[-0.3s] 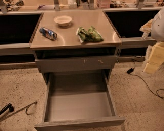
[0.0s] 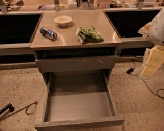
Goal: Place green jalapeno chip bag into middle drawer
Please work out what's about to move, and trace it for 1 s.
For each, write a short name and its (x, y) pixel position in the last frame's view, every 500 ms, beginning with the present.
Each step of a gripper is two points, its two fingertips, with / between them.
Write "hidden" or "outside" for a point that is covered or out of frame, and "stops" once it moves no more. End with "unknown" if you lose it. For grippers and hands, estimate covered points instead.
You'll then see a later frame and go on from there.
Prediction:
robot gripper with yellow fingers: (139, 32)/(143, 77) (136, 37)/(140, 83) (132, 44)/(135, 92)

